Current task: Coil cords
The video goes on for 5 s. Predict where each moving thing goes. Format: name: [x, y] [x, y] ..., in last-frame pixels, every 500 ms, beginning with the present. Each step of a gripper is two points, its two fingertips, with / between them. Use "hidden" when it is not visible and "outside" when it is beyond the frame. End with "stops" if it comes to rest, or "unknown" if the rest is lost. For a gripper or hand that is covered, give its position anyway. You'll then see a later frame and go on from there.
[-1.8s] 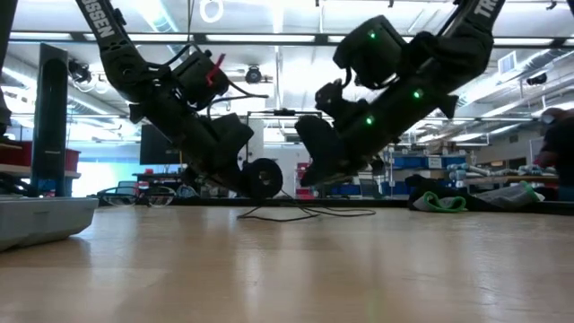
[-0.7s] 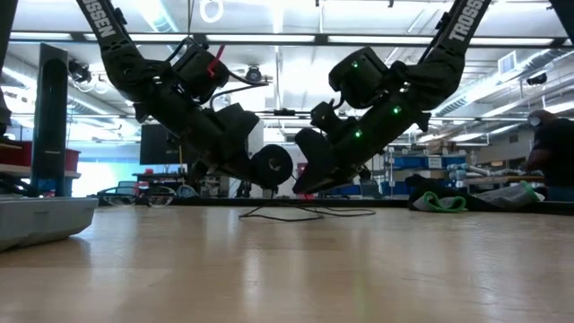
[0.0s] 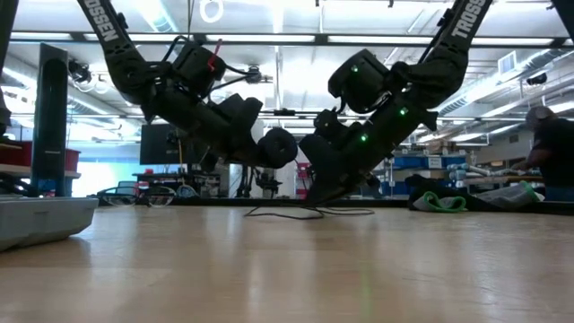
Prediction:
black spool: [277, 148] [280, 144] [278, 147] [274, 159] [271, 168] [272, 169] [275, 166] [282, 150] [294, 117] [290, 122] [277, 149]
thin black cord: [308, 211] [310, 209] [292, 209] [277, 209] [265, 207] [263, 201] [269, 202] [294, 204] [298, 201] [289, 194] [288, 199]
robot's left gripper: [270, 163]/[270, 163] [274, 157]/[274, 157] [272, 162]/[272, 162] [262, 180]/[262, 180] [262, 182]/[262, 182] [263, 181]/[263, 181] [264, 180]/[264, 180] [267, 175]/[267, 175] [288, 135]/[288, 135] [285, 139]/[285, 139] [271, 162]/[271, 162]
robot's right gripper: [305, 204]/[309, 205] [316, 213]/[316, 213] [283, 207]/[283, 207] [250, 197]/[250, 197] [252, 193]/[252, 193] [245, 174]/[245, 174] [252, 179]/[252, 179] [313, 194]/[313, 194] [307, 190]/[307, 190] [282, 163]/[282, 163] [282, 162]/[282, 162]

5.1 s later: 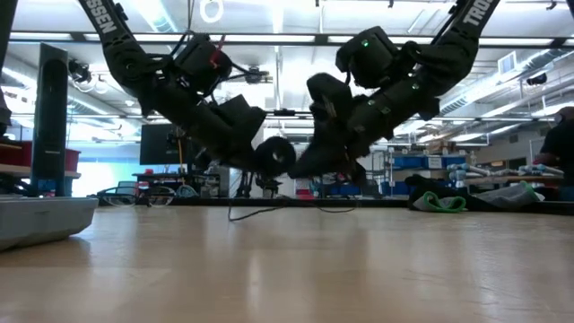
black spool: [274, 156] [269, 190] [277, 190] [278, 190] [278, 190] [278, 190] [278, 190] [278, 190] [279, 188] [280, 186] [286, 176]
thin black cord: [289, 200] [301, 210] [313, 215] [329, 217] [332, 217] [334, 217] [345, 217] [466, 215] stops
robot's left gripper: [266, 171]/[266, 171] [257, 208]/[257, 208] [266, 213]/[266, 213] [266, 214]/[266, 214] [266, 214]/[266, 214] [268, 212]/[268, 212] [267, 212]/[267, 212] [267, 211]/[267, 211] [270, 207]/[270, 207] [272, 204]/[272, 204] [278, 196]/[278, 196]
robot's right gripper: [290, 174]/[290, 174] [317, 197]/[317, 197] [338, 218]/[339, 220] [366, 201]/[373, 214] [403, 219]/[408, 219] [344, 217]/[344, 217] [405, 235]/[405, 235] outside [412, 113]/[412, 113] [320, 154]/[320, 154] [326, 170]/[328, 172]

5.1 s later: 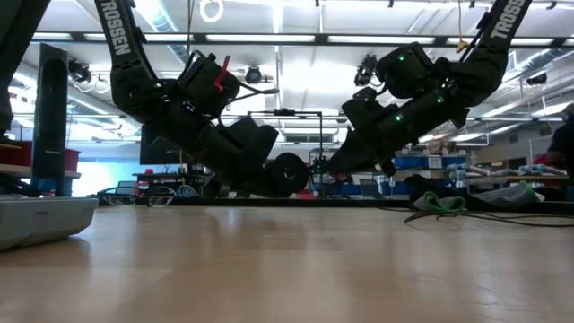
black spool: [287, 174] [290, 169] [293, 163] [293, 165] [290, 180] [292, 190] stops
thin black cord: [466, 215] [466, 214] [464, 214] [443, 214] [405, 214] [394, 214] [392, 213] [387, 213] [377, 214] stops
robot's left gripper: [279, 194]/[279, 194] [283, 188]/[283, 188] [284, 187]/[284, 187] [293, 176]/[293, 176] [280, 201]/[280, 201] [280, 207]/[280, 207] [277, 211]/[277, 211] stops
robot's right gripper: [325, 170]/[329, 173] [329, 179]/[339, 188] [347, 199]/[348, 200] [316, 211]/[316, 211] [267, 177]/[267, 177] [289, 166]/[289, 166] [285, 163]/[287, 164] [300, 162]/[302, 163] [339, 181]/[339, 181] [362, 166]/[362, 166] [345, 172]/[347, 173]

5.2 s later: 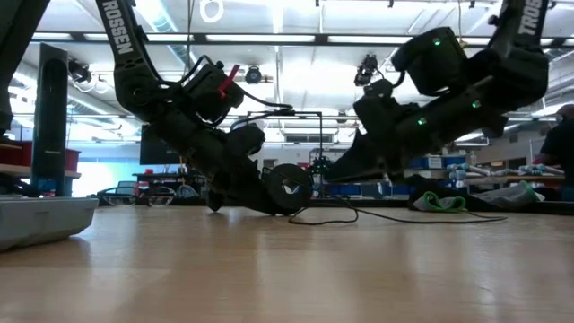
black spool: [289, 189] [289, 189] [289, 189] [289, 189] [289, 189] [289, 189] [299, 180] [301, 181] [303, 183] [307, 175] [311, 167]
thin black cord: [377, 214] [377, 214] [371, 211] [368, 206] stops
robot's left gripper: [276, 213]/[276, 213] [276, 212]/[276, 212] [276, 212]/[276, 212] [276, 213]/[276, 213] [276, 213]/[276, 213] [276, 213]/[276, 213] [289, 200]/[289, 200] [289, 202]/[289, 202] [289, 203]/[291, 200] [295, 194]/[298, 187] [297, 164]/[299, 155]
robot's right gripper: [325, 177]/[329, 181] [326, 188]/[329, 195] [324, 198]/[325, 199] [313, 177]/[314, 177] [314, 177]/[315, 179] [312, 173]/[314, 177] [312, 174]/[314, 178] [315, 179]/[315, 179] [315, 180]/[315, 180] [321, 175]/[321, 175] [326, 160]/[326, 160]

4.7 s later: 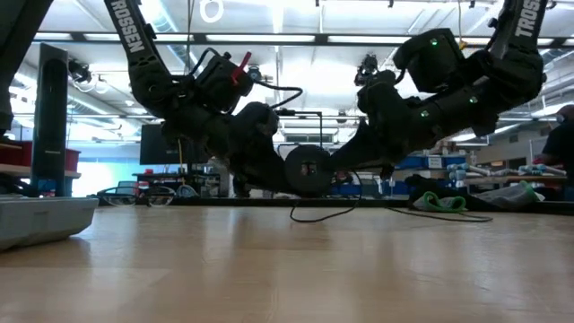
black spool: [309, 170] [312, 165] [310, 159] [306, 157] [304, 164] [298, 187] [293, 190] [293, 190] [294, 190] [294, 190] [297, 184]
thin black cord: [369, 203] [370, 202] [368, 200] [366, 199] [365, 199] [365, 201] [361, 208] [361, 210] [350, 204] [339, 197] [349, 203]
robot's left gripper: [299, 187]/[301, 179] [300, 153]/[300, 144] [299, 152]/[299, 142] [299, 151]/[298, 142] [299, 148]/[299, 148] [286, 181]/[286, 181] [281, 189]/[281, 189] [281, 190]/[281, 190] [281, 188]/[281, 188] [281, 188]/[281, 188] [284, 183]/[284, 183]
robot's right gripper: [323, 168]/[323, 168] [328, 165]/[328, 165] [325, 156]/[325, 156] [321, 151]/[321, 151] [320, 150]/[320, 150] [323, 160]/[325, 164] [324, 163]/[328, 170] [338, 186]/[342, 191] [335, 200]/[338, 202] [311, 173]/[311, 173] [342, 182]/[342, 182]

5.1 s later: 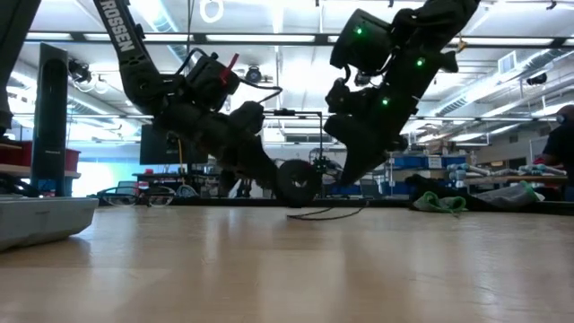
black spool: [298, 183] [304, 172] [301, 174] [292, 187] [290, 189] [290, 189] [291, 189] [291, 189] stops
thin black cord: [351, 204] [332, 204] [323, 207] [319, 210] stops
robot's left gripper: [285, 178]/[285, 178] [298, 157]/[298, 157] [287, 175]/[287, 175] [279, 184]/[279, 184] [280, 183]/[280, 183] stops
robot's right gripper: [344, 185]/[344, 185] [314, 193]/[314, 193] [284, 183]/[286, 184] [303, 172]/[310, 175] [313, 133]/[320, 136] [289, 102]/[296, 108] [285, 94]/[292, 101] [285, 94]/[292, 101] [285, 94]/[292, 101] [334, 138]/[341, 141] [386, 155]/[387, 155]

